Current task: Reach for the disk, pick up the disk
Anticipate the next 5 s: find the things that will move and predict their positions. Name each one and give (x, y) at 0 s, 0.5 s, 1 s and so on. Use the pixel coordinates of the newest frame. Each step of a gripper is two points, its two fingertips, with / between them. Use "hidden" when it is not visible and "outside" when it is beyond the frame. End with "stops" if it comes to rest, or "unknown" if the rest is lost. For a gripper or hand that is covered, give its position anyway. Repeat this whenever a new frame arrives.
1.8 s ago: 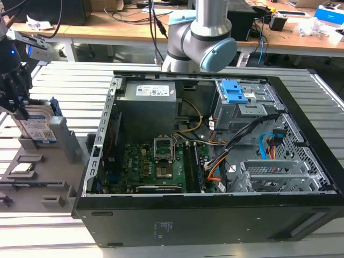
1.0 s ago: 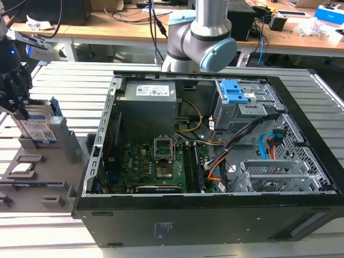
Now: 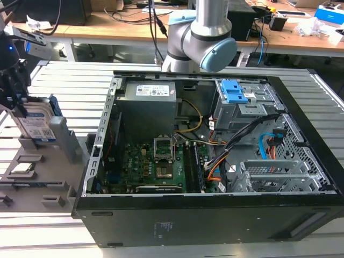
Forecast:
hard disk in blue caddy: (40, 123) (39, 121) (38, 119) (37, 117) (36, 113) (34, 110) (32, 107) (30, 104) (28, 101) (27, 99) (26, 96)
gripper: (25, 102)/(20, 110) (25, 101)/(19, 109) (23, 99)/(17, 106) (22, 95)/(15, 103) (20, 92)/(13, 100) (18, 88)/(11, 96) (15, 83)/(8, 91) (13, 80)/(6, 88) (11, 77)/(4, 85) (10, 75)/(3, 82) (9, 73)/(2, 81)

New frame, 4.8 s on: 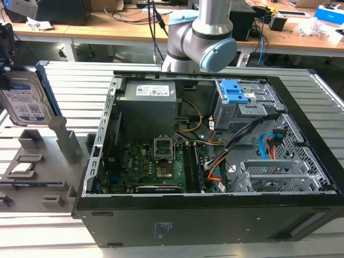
hard disk in blue caddy: (27, 97) (25, 94) (24, 91) (22, 88) (20, 84) (18, 80) (15, 76) (13, 72) (10, 68) (8, 64) (7, 60)
gripper: (10, 74)/(2, 81) (8, 72)/(1, 79) (6, 67)/outside (4, 64)/outside (2, 59)/outside outside outside outside outside outside outside

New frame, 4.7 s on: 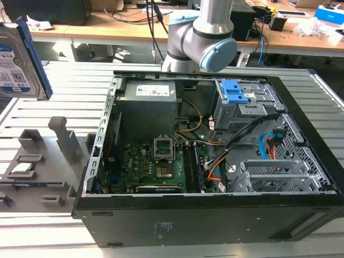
hard disk in blue caddy: (8, 62) (6, 59) (5, 56) (4, 52) (3, 49) (2, 46) (2, 44) (1, 41) (1, 38) (3, 38) (5, 38)

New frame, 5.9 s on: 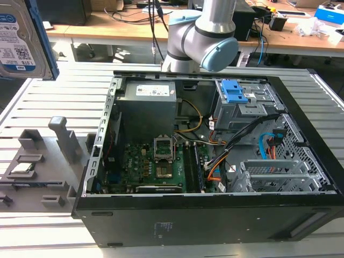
hard disk in blue caddy: (10, 38) (18, 38) (27, 38) (36, 38) (45, 38) (54, 39) (65, 39) (76, 39) (87, 39) (98, 39) (105, 40)
gripper: outside (3, 4)/outside (10, 4)/(0, 10) (18, 4)/(9, 10) (27, 5)/(18, 10) (36, 5)/(28, 11) (49, 5)/(42, 11) (64, 6)/(58, 12) (76, 6)/(70, 12) (85, 7)/(80, 12) (94, 7)/(89, 13)

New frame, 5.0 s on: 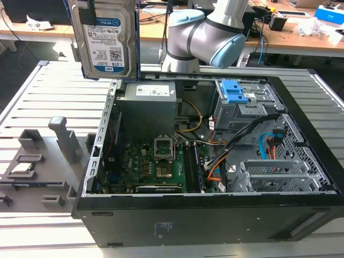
hard disk in blue caddy: (105, 40) (116, 40) (128, 40) (139, 40) (149, 41) (159, 41) (167, 41) (176, 41) (184, 41) (195, 41) (206, 41)
gripper: (94, 7)/(89, 13) (105, 8)/(101, 13) (115, 8)/(112, 14) (127, 9)/(124, 14) (138, 9)/(137, 15) (147, 9)/(146, 15) (159, 10)/(158, 16) (167, 10)/(166, 16) (173, 10)/(173, 16) (184, 10)/(185, 16) (195, 10)/(196, 16)

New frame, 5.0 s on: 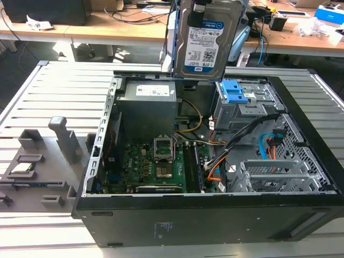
hard disk in blue caddy: (206, 41) (211, 42) (215, 42) (220, 43) (222, 44) (223, 46) (224, 48) (225, 50) (226, 52) (227, 53) (228, 55)
gripper: (195, 10)/(196, 16) (206, 11)/(207, 16) (211, 11)/(213, 17) (211, 12)/(213, 17) (212, 14)/(215, 19) (213, 15)/(215, 21) (214, 17)/(217, 24) (215, 19)/(217, 25) (216, 20)/(218, 27) (216, 22)/(219, 28) (217, 23)/(220, 30)

